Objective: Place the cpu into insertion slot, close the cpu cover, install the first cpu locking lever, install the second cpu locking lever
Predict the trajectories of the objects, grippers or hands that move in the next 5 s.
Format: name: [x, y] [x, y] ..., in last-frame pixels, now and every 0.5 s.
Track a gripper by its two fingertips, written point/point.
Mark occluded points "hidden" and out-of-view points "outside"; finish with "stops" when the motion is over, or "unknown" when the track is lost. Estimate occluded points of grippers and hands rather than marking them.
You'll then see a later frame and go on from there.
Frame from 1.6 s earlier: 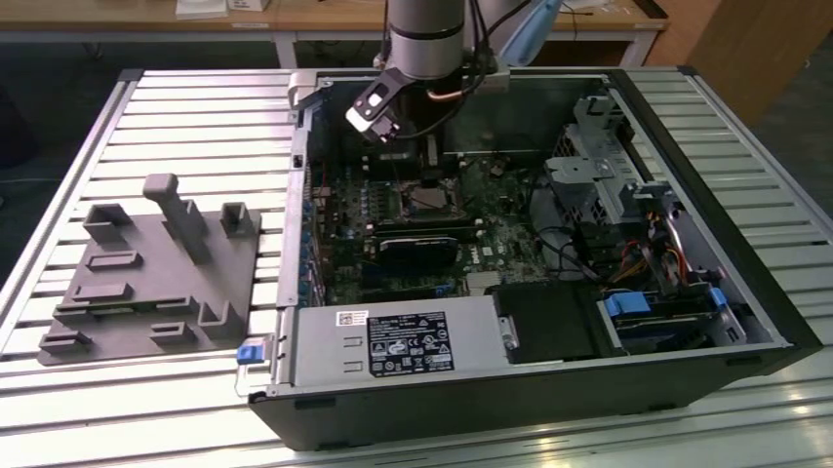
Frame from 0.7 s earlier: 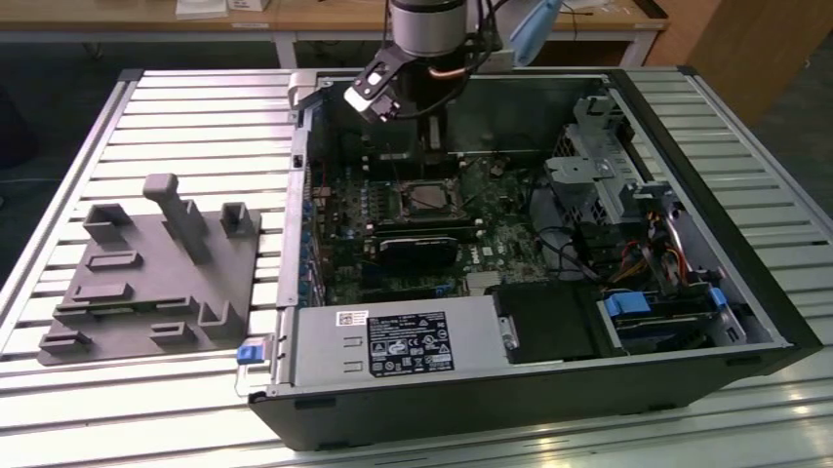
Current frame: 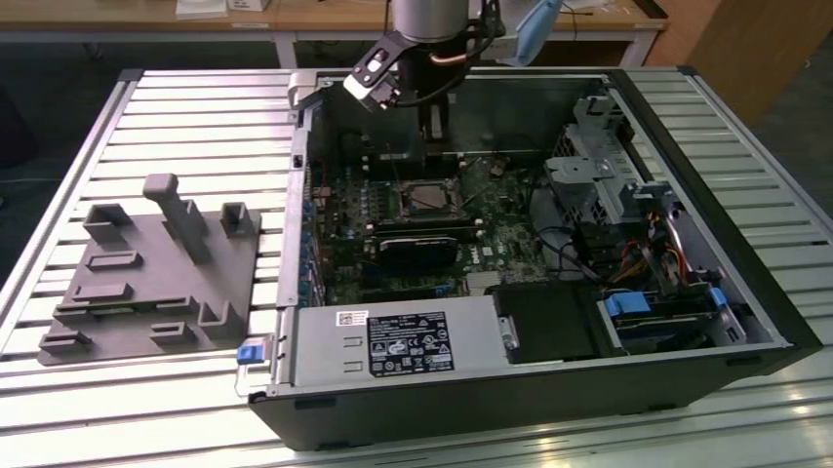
gripper: [434, 172]/[434, 172] [434, 172]/[434, 171] [434, 172]/[434, 171] [436, 171]/[436, 171] [441, 171]/[441, 171] [447, 171]/[446, 171] [451, 171]/[451, 170] [455, 170]/[455, 170] [460, 170]/[460, 170] [466, 170]/[466, 170] [476, 169]/[476, 169]

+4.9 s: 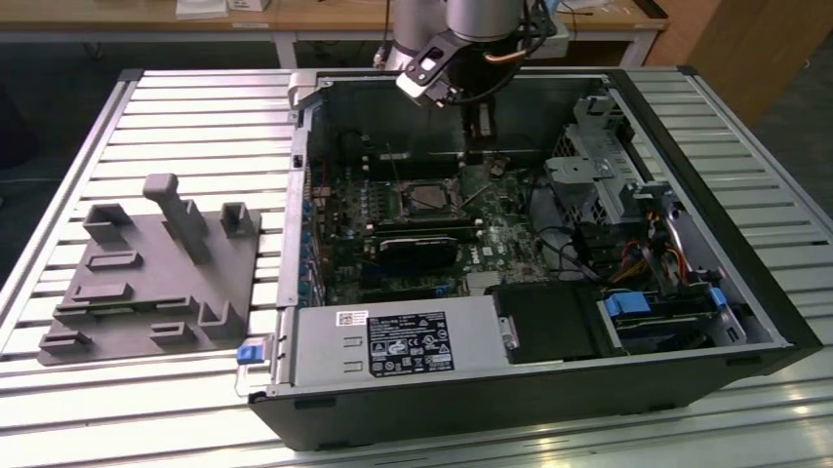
gripper: [474, 170]/[473, 169] [483, 169]/[483, 169] [493, 169]/[493, 169] [500, 170]/[500, 170] [500, 174]/[500, 174] [499, 178]/[498, 178] [497, 181]/[497, 180] [497, 181]/[497, 180] [490, 181]/[490, 181] [480, 182]/[480, 181] [479, 182]/[479, 181]

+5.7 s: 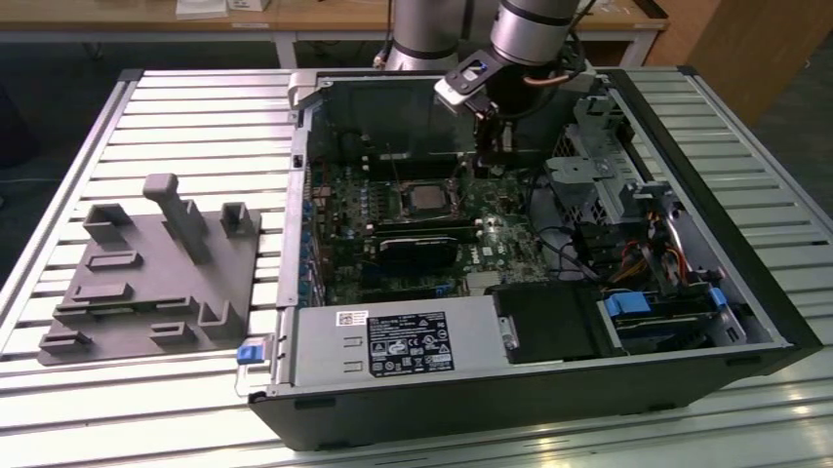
metal cpu locking lever: [466, 190] [457, 188] [447, 191] [436, 198] stops
gripper: [474, 182]/[474, 182] [465, 183]/[465, 183] [459, 183]/[459, 183] [457, 184]/[457, 183] [455, 185]/[455, 185] [450, 187]/[450, 187] [446, 189]/[446, 189] [441, 192]/[440, 192] [436, 193]/[436, 193] stops

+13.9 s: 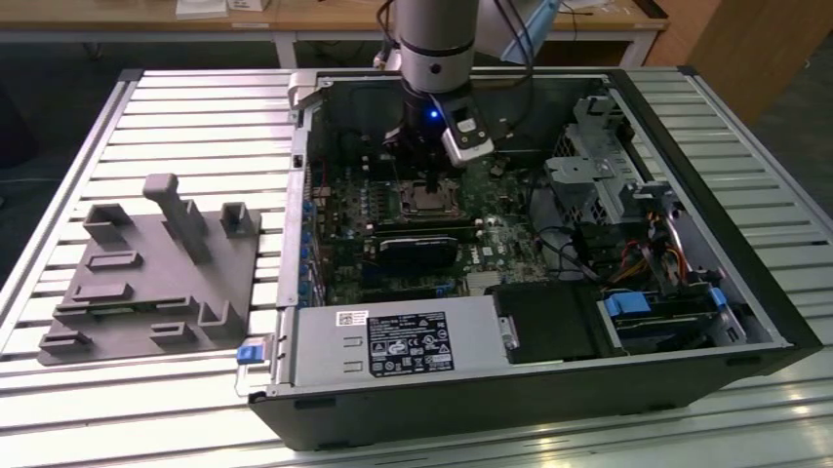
gripper: [432, 193]/[431, 193] [431, 196]/[430, 196] [426, 198]/[425, 198] [419, 199]/[419, 199] [415, 201]/[415, 201] stops

